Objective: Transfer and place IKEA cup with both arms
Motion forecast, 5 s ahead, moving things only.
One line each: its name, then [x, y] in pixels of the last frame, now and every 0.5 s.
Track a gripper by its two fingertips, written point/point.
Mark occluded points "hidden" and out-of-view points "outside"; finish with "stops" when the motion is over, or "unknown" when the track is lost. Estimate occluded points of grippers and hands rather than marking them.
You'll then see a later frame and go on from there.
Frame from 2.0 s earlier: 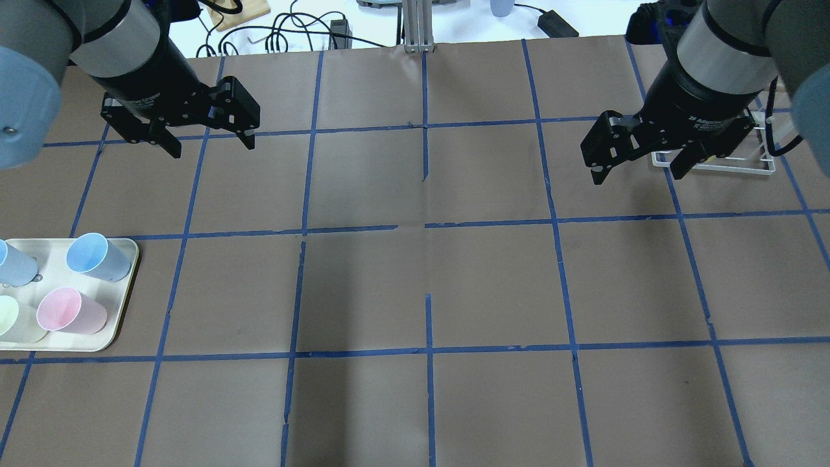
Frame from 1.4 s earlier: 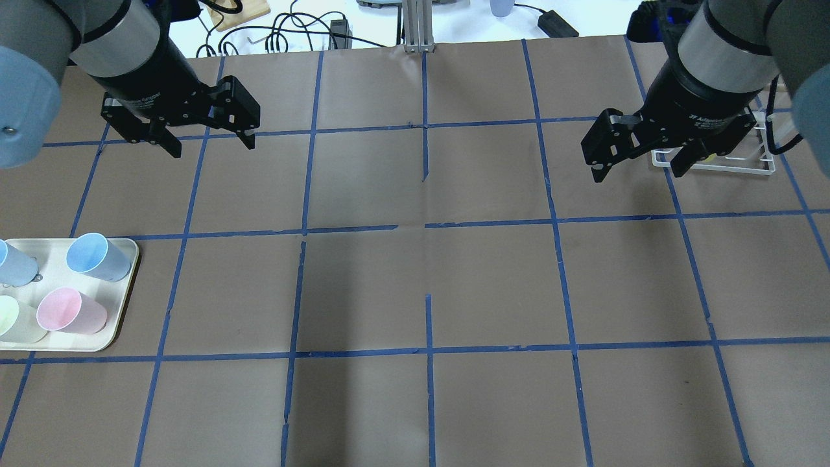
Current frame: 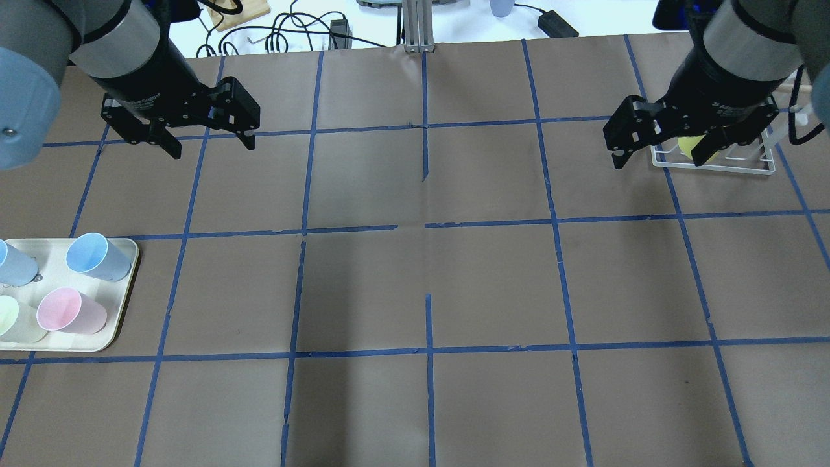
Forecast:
robot's right gripper: [620, 162]/[693, 159] [668, 138]/[735, 130] [707, 128]/[764, 113] [715, 129]/[764, 111] [708, 129]/[755, 112] [704, 128]/[749, 110] [699, 131]/[743, 115] [698, 133]/[741, 116] [699, 134]/[738, 119] [701, 135]/[735, 123] [703, 139]/[737, 126]

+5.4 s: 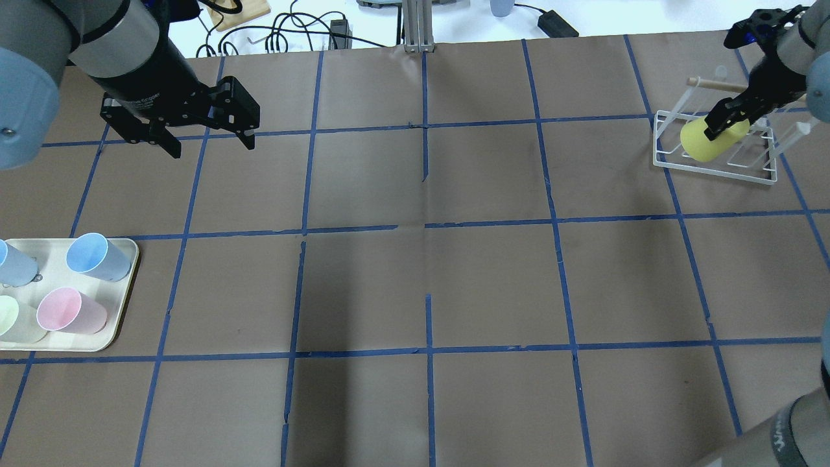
yellow cup: [713, 136] [737, 125] [760, 113] [730, 109] [611, 95] [525, 74] [501, 73] [486, 86] [464, 100] [450, 107] [444, 114]
robot's left gripper: [182, 152]/[249, 143] [182, 152]/[248, 143] [185, 152]/[251, 143] [193, 153]/[257, 142] [224, 164]/[274, 140] [293, 157]/[322, 113] [346, 125]/[355, 65] [391, 123]/[392, 62] [416, 122]/[421, 66] [426, 118]/[432, 61] [436, 109]/[441, 71]
robot's right gripper: [713, 133]/[746, 121] [727, 130]/[761, 118] [759, 111]/[796, 97] [739, 102]/[773, 93] [611, 89]/[634, 98] [535, 56]/[550, 86] [518, 55]/[525, 93] [501, 71]/[506, 110] [478, 83]/[484, 123] [465, 90]/[473, 129] [454, 93]/[462, 133]

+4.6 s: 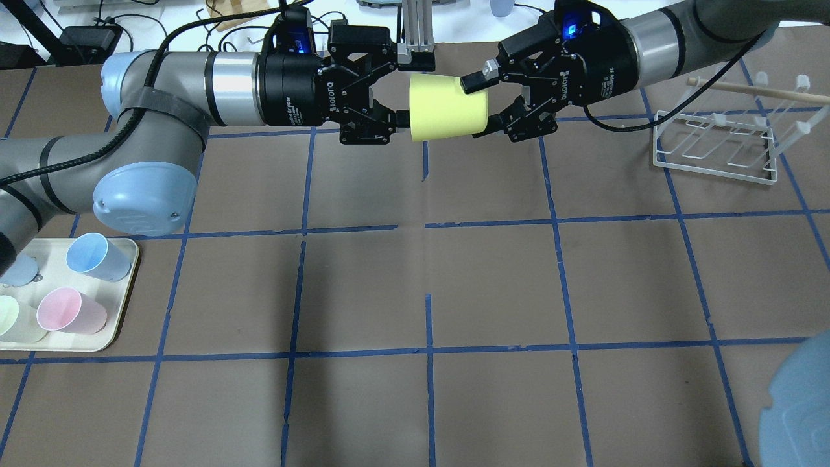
yellow cup: [447, 108] [443, 114] [439, 114] [406, 122] [360, 135] [290, 155] [189, 185] [85, 200] [44, 215] [37, 233] [40, 251]
robot's left gripper: [428, 117]/[435, 62] [437, 105]/[442, 75] [437, 91]/[437, 88] [434, 92]/[434, 89] [389, 110]/[390, 108] [312, 151]/[314, 150] [217, 187]/[220, 187] [97, 210]/[98, 211] [42, 230]/[43, 232] [27, 249]/[28, 250] [30, 275]/[30, 276]
robot's right gripper: [462, 90]/[470, 130] [453, 93]/[462, 133] [454, 91]/[463, 133] [466, 72]/[478, 131] [523, 39]/[535, 104] [558, 50]/[578, 109] [599, 94]/[642, 127] [623, 122]/[684, 133] [593, 137]/[661, 143] [605, 167]/[676, 172] [587, 178]/[660, 185]

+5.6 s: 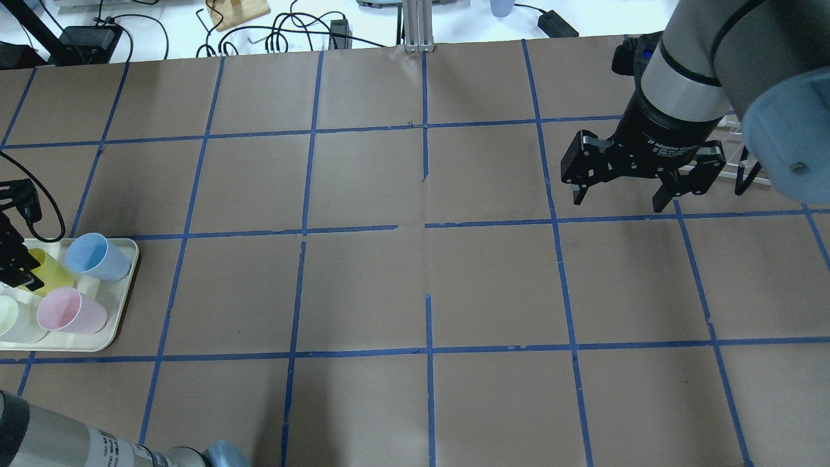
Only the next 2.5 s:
robot's left gripper: [33, 269]/[36, 286] [16, 246]/[24, 273] [27, 211]/[52, 229] [98, 195]/[148, 207] [171, 214]/[232, 222] [200, 195]/[266, 192]

